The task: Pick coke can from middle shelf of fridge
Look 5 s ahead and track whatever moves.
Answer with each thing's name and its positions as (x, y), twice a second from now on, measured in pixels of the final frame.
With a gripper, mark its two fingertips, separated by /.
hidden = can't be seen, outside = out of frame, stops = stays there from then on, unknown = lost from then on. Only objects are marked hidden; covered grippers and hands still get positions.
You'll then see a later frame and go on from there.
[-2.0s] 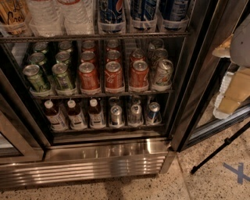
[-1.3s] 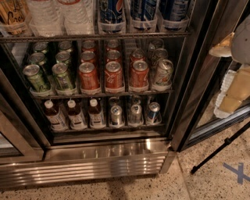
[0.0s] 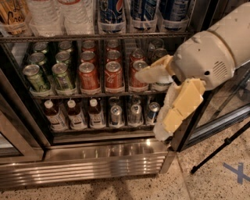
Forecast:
robot gripper with yellow fingers: (136, 76)/(159, 138) (131, 75)/(153, 138) (129, 83)/(146, 146) (124, 96)/(133, 158) (118, 107)/(121, 169) (116, 108)/(118, 169) (112, 109)/(112, 170) (112, 107)/(108, 165) (113, 104)/(104, 161) (115, 105)/(96, 159) (116, 106)/(89, 157)

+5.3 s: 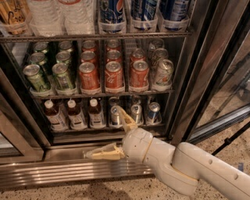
robot gripper with yellow fingers: (118, 107)/(84, 155) (123, 106)/(89, 150) (143, 96)/(102, 129) (155, 91)/(112, 116) (157, 90)/(112, 112) (157, 89)/(112, 110) (156, 86)/(113, 104) (155, 82)/(114, 96) (153, 79)/(116, 93) (152, 77)/(118, 89) (147, 76)/(128, 82)

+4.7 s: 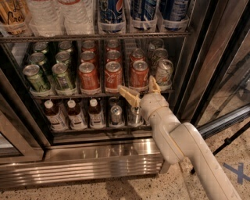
robot gripper with yellow fingers: (151, 77)/(118, 87) (147, 75)/(128, 81) (147, 74)/(130, 79) (147, 73)/(127, 79) (147, 71)/(117, 81) (147, 69)/(116, 79) (147, 68)/(126, 73) (148, 68)/(126, 73) (148, 68)/(126, 73) stops

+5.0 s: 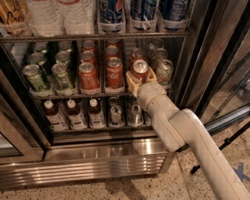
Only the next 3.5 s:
red coke can: (139, 73) (141, 73) (140, 73) (140, 77) (140, 84) (137, 86) (134, 93) (134, 93)
robot gripper with yellow fingers: (150, 68)/(127, 72) (151, 66)/(128, 72) (151, 66)/(128, 73) (150, 70)/(127, 78) (151, 78)/(127, 87) (148, 81)/(125, 89) (145, 87)/(122, 95) (145, 87)/(121, 95)

